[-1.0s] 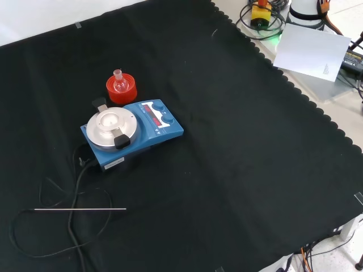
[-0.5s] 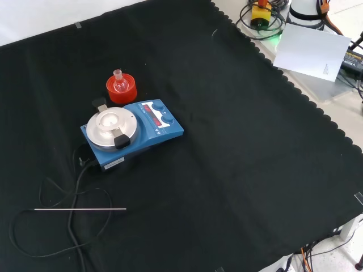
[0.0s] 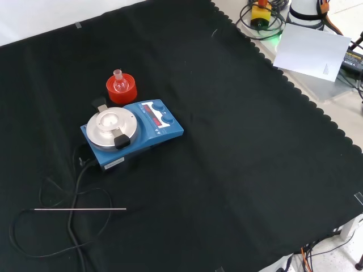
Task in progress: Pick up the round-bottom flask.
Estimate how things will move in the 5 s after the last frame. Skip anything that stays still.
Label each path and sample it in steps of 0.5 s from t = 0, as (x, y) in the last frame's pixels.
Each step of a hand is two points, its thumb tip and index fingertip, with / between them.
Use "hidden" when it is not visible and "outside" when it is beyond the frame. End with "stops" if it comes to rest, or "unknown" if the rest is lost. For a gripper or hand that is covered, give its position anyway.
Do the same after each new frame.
white robot hand: outside outside outside (140, 26)/(108, 15) (134, 41)/(103, 30) (130, 56)/(101, 46) (129, 64)/(102, 54) (128, 71)/(103, 62) (130, 75)/(104, 65) (129, 77)/(105, 68) (127, 79)/(106, 71)

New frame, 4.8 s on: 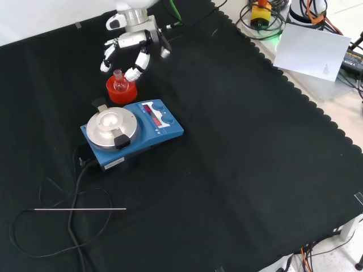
white robot hand: (128, 78)/(105, 70) (126, 79)/(108, 73) (124, 79)/(105, 73) (123, 79)/(107, 73) (122, 79)/(108, 73) (120, 77)/(112, 72) (120, 77)/(111, 72) (120, 81)/(106, 75) (121, 84)/(104, 78) (121, 87)/(105, 81) (120, 86)/(106, 82)

